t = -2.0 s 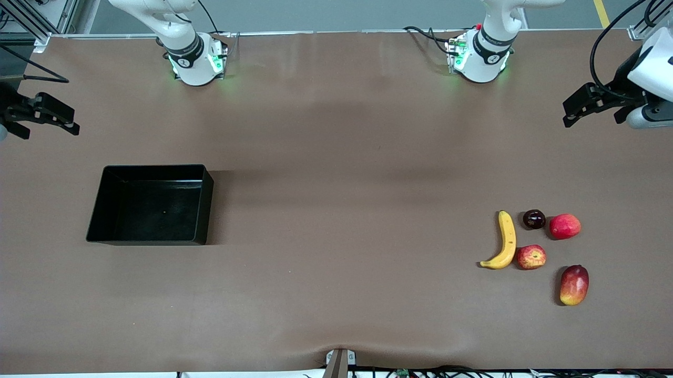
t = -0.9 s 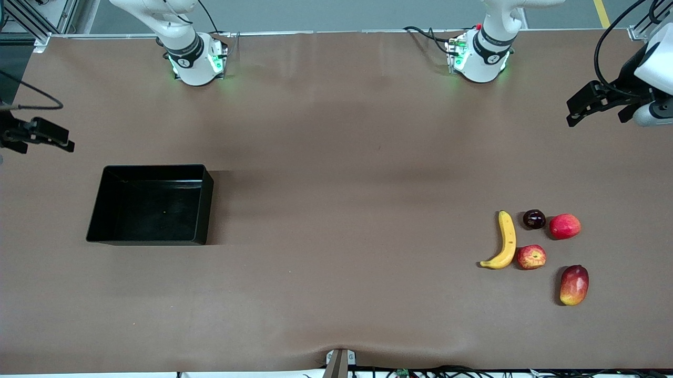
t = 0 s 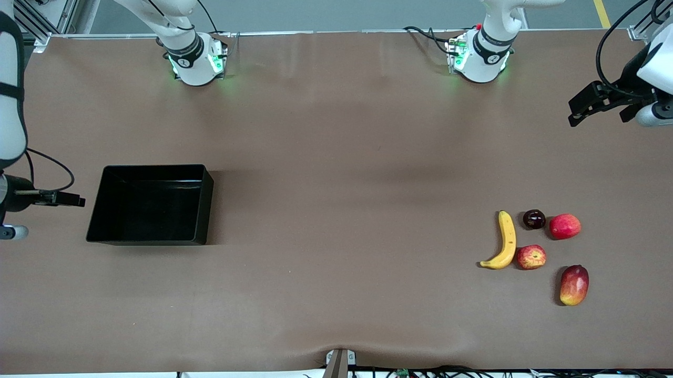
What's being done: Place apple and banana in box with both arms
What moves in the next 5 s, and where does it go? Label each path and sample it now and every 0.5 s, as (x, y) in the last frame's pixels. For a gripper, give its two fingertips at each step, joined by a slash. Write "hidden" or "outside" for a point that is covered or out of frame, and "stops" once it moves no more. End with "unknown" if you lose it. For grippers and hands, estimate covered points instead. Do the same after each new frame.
black box: (150, 205) (150, 205) (150, 205) (151, 203) (157, 199) (182, 199) (247, 208) (314, 213) (355, 214) (367, 217) (367, 217)
robot's left gripper: (572, 123)/(619, 119) (578, 124)/(625, 119) (570, 126)/(617, 122) (566, 132)/(612, 127) (552, 144)/(596, 137) (551, 148)/(595, 141) (542, 148)/(586, 142) (527, 155)/(571, 152) (521, 156)/(565, 153) (515, 171)/(557, 168) (509, 188)/(548, 185)
robot's right gripper: (49, 201)/(82, 202) (63, 207)/(92, 206) (80, 207)/(105, 205) (100, 205)/(106, 204) (105, 202)/(106, 202) (127, 207)/(128, 206) (195, 210)/(197, 209) (266, 210)/(268, 210) (308, 211)/(309, 211) (312, 213)/(320, 213) (275, 221)/(306, 223)

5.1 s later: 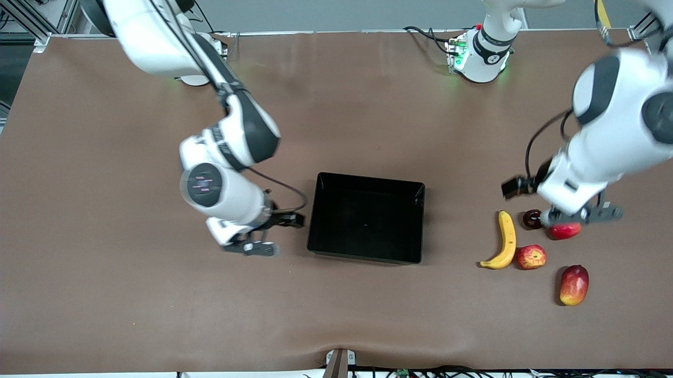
red-yellow apple: (531, 256) (531, 256) (531, 256) (531, 256) (529, 259) (492, 243) hidden hidden hidden (386, 210) (386, 210)
robot's left gripper: (507, 195)/(546, 192) (518, 251)/(552, 251) (528, 262)/(560, 261) (521, 260)/(550, 258) (528, 264)/(550, 263) (480, 242)/(505, 242) (394, 213)/(417, 212) (374, 216)/(395, 215) (375, 213)/(397, 212) (393, 226)/(424, 220) (458, 242)/(492, 241)
robot's right gripper: (268, 222)/(299, 225) (169, 213)/(203, 220) (82, 172)/(120, 173) (37, 133)/(79, 135) (14, 131)/(58, 135) stops

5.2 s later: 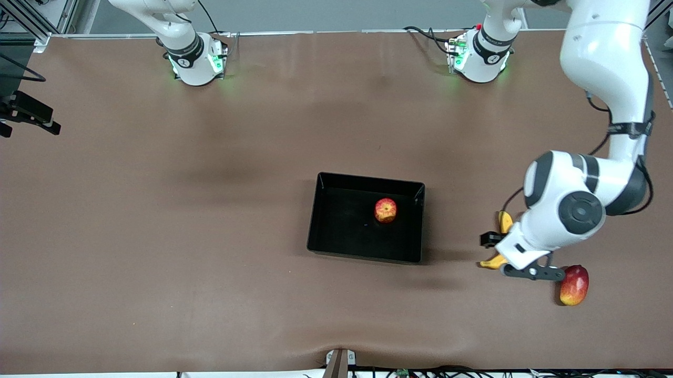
yellow banana: (505, 243) (505, 243) (499, 241) (486, 239) (419, 219) (361, 209) (350, 215) (345, 216) stops
robot's left gripper: (488, 245)/(522, 248) (495, 246)/(526, 252) (501, 246)/(512, 248) (489, 245)/(501, 247) (417, 221)/(430, 221) (356, 210)/(367, 210) (348, 222)/(359, 222) (341, 219)/(355, 219) (387, 228)/(422, 225) (527, 208)/(574, 206) (570, 167)/(620, 166)

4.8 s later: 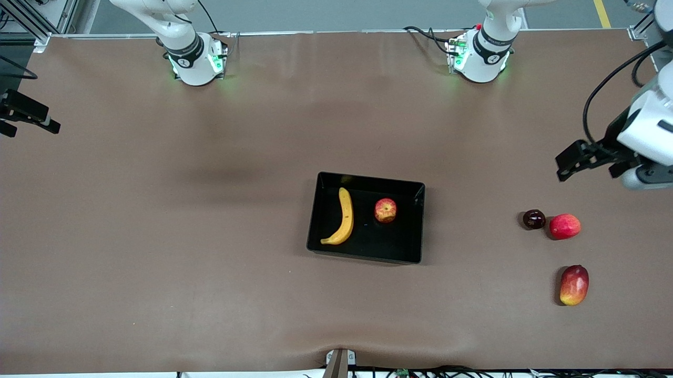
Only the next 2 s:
robot's left gripper: (560, 179)/(608, 176) (582, 155)/(633, 154) (568, 136)/(617, 135) (561, 126)/(607, 126) (562, 123)/(607, 122)

